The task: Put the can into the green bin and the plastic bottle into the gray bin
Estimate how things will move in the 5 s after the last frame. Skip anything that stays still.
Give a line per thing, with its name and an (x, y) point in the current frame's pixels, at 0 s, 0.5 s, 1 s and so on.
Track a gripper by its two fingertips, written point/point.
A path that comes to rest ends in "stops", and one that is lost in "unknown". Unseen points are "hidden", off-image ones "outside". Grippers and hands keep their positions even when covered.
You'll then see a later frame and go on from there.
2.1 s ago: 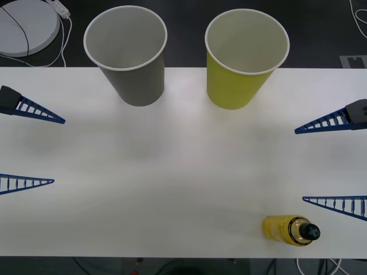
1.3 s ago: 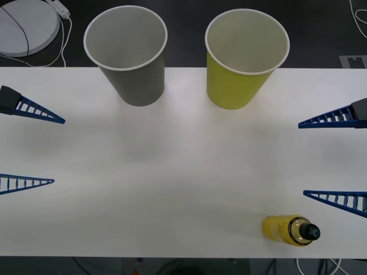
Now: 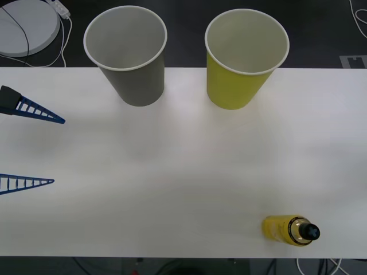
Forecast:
robot's right gripper: outside outside outside outside outside (348, 264)/(350, 216) (323, 261)/(324, 213) (311, 258)/(312, 210) (295, 254)/(296, 207) (288, 257)/(288, 209) (282, 258)/(282, 210)

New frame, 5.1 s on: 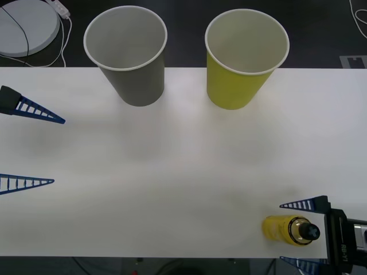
yellow plastic bottle with black cap: (290, 230) (292, 230) (294, 229) (302, 227) (314, 223) (302, 215) (287, 202) (272, 188) (260, 175) (255, 166) (252, 156)
robot's right gripper: (282, 257)/(281, 209) (281, 247)/(281, 219) (281, 236)/(281, 226) (289, 230)/(289, 220) (302, 227)/(302, 216) (292, 218)/(293, 207) (274, 203)/(277, 193) (257, 187)/(261, 177) (244, 172)/(249, 163) (238, 162)/(243, 153) (234, 152)/(239, 144)

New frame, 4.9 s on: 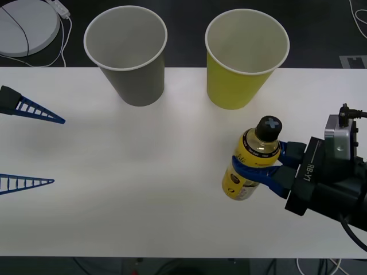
yellow plastic bottle with black cap: (251, 159) (254, 149) (251, 135) (247, 125) (243, 114) (243, 97) (231, 77) (209, 59) (190, 39) (172, 23) (158, 14)
robot's right gripper: (235, 154)/(240, 145) (236, 145)/(241, 137) (232, 132)/(236, 124) (228, 122)/(232, 115) (222, 112)/(227, 105) (221, 98)/(226, 91) (219, 76)/(224, 70) (187, 60)/(192, 54) (170, 40)/(175, 35) (153, 21)/(159, 17) (138, 10)/(145, 6)

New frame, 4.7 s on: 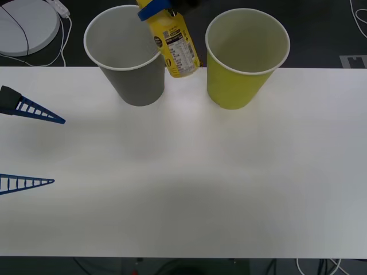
yellow plastic bottle with black cap: (165, 17) (153, 11) (142, 5) (133, 1) (127, 0) (122, 0) (126, 23) (137, 58) (144, 68) stops
robot's right gripper: (146, 16)/(152, 12) (131, 4)/(138, 1) outside outside outside outside outside (84, 1)/outside (85, 0)/outside (92, 5)/outside (99, 12)/outside

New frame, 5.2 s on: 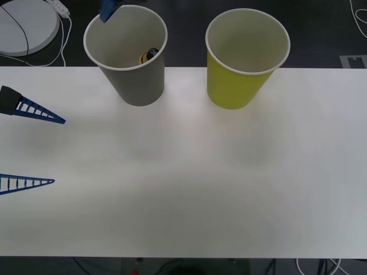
robot's right gripper: (102, 16)/outside (117, 29)/(145, 3) (143, 50)/(166, 20) (159, 64)/(176, 35) (174, 82)/(186, 49) (199, 110)/(203, 68) (216, 134)/(216, 85) (230, 153)/(227, 99) (242, 174)/(236, 116) (270, 194)/(258, 133) (289, 207)/(278, 145)

